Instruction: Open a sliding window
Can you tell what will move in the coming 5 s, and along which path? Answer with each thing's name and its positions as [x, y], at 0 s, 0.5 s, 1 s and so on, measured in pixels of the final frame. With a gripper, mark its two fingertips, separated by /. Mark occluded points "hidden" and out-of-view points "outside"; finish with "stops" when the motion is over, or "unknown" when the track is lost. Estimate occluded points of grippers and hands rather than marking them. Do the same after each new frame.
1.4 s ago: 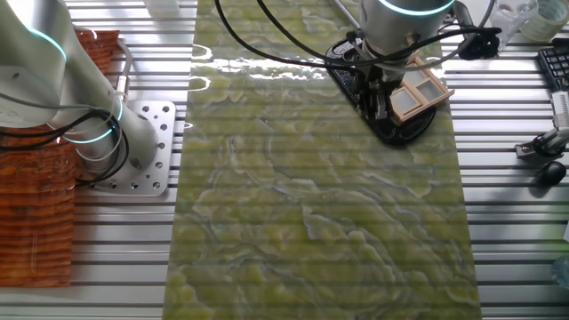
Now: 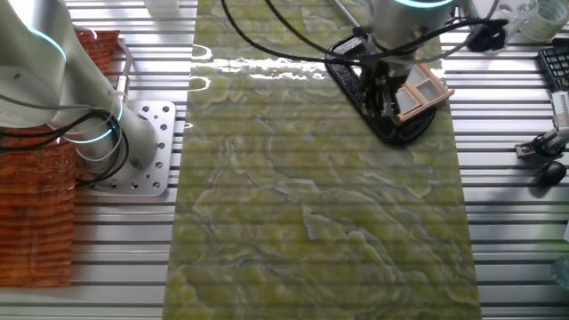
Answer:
black robot gripper: [370, 116]/[378, 118] [392, 109]/[400, 113] [414, 103]/[421, 107] [419, 96]/[427, 100] [417, 86]/[424, 89] [411, 87]/[417, 89] [411, 85]/[417, 87] stops

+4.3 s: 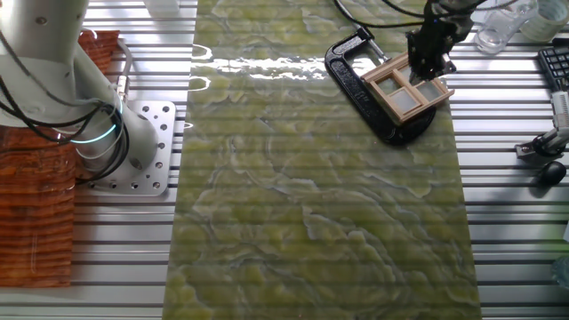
black robot gripper: [411, 83]/[415, 85] [414, 82]/[419, 84] [415, 84]/[421, 87] [420, 84]/[425, 86] stops

